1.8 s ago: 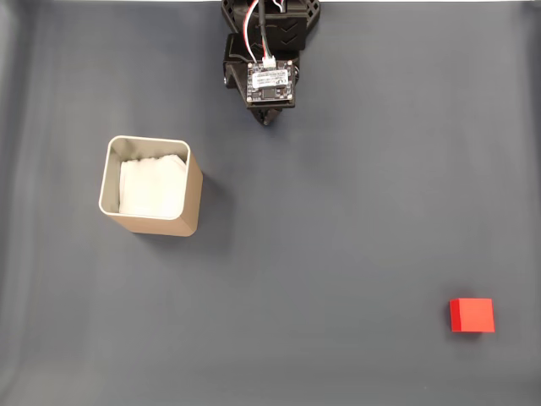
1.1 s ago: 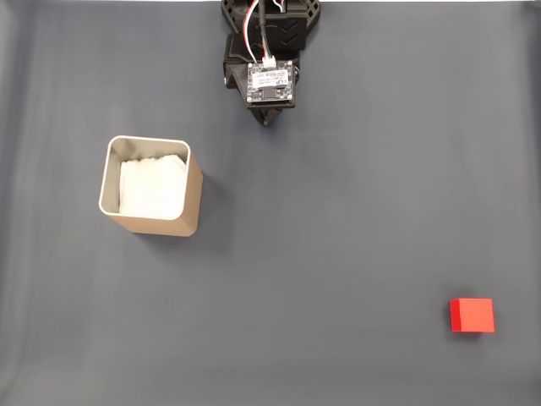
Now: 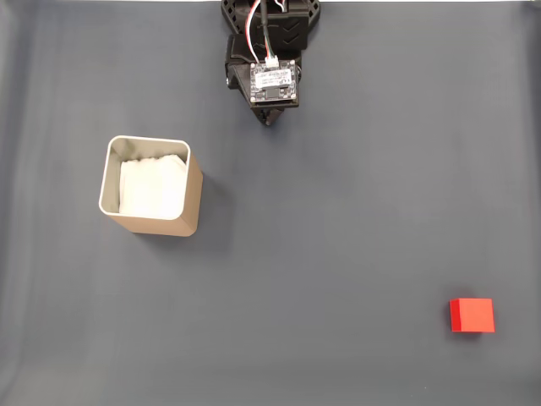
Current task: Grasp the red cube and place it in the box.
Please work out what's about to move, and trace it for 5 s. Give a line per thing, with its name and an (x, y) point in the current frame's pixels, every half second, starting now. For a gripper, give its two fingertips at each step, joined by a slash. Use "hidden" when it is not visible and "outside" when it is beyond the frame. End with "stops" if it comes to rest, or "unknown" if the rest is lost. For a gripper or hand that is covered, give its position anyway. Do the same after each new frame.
black robot gripper: (265, 124)/(270, 125) (266, 140)/(271, 142) (266, 154)/(273, 155) (271, 168)/(278, 169) (304, 181)/(312, 181) (357, 183)/(366, 182) (391, 200)/(402, 199) (411, 232)/(431, 228) (425, 265)/(461, 256) (428, 284)/(475, 269) (427, 298)/(480, 279)

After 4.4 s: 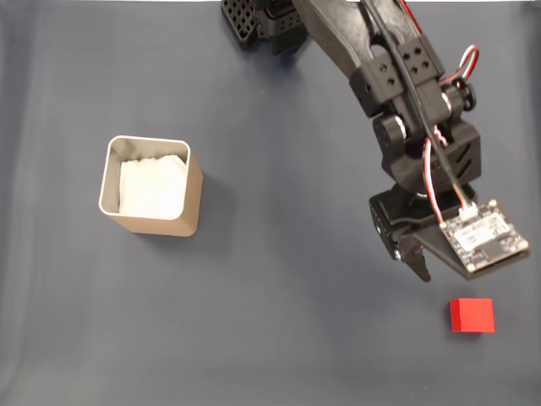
black robot gripper: (428, 281)/(474, 266) (427, 296)/(479, 277) (426, 304)/(481, 284) (425, 311)/(482, 290) (436, 310)/(492, 288) (440, 320)/(494, 297) (445, 326)/(495, 304) (444, 325)/(489, 306) (443, 325)/(482, 309) stops

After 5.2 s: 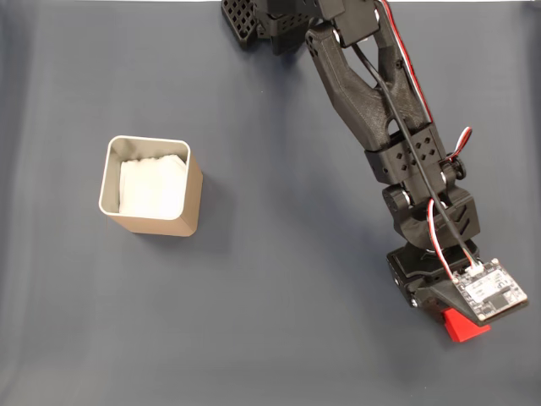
red cube: (465, 321) (459, 313) (453, 292) (429, 267) (358, 250) (276, 255) (221, 235) (164, 211) (147, 182) (152, 163) (139, 160)
black robot gripper: (443, 324)/(481, 308) (437, 315)/(476, 300) (429, 295)/(470, 279) (403, 269)/(448, 255) (331, 250)/(380, 244) (253, 252)/(303, 256) (200, 227)/(250, 241) (147, 197)/(195, 219) (131, 166)/(177, 194) (137, 148)/(181, 176) (126, 145)/(168, 174)

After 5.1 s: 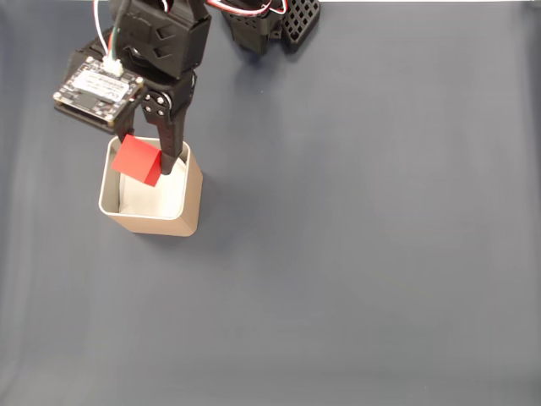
red cube: (137, 160) (138, 162) (139, 164) (139, 167) (146, 188) (149, 197) stops
black robot gripper: (123, 145)/(166, 174) (124, 147)/(166, 176) (125, 149)/(167, 178) (126, 151)/(167, 179) (129, 154)/(187, 184) (129, 155)/(194, 187) (126, 156)/(164, 176) (166, 167)/(179, 173) (214, 165)/(223, 167) (249, 152)/(257, 153) (268, 140)/(274, 141)

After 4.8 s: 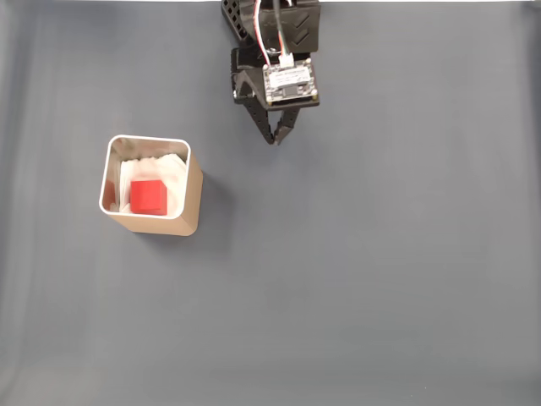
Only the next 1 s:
black robot gripper: (270, 144)/(277, 144) (265, 135)/(270, 136) (262, 127)/(267, 128)

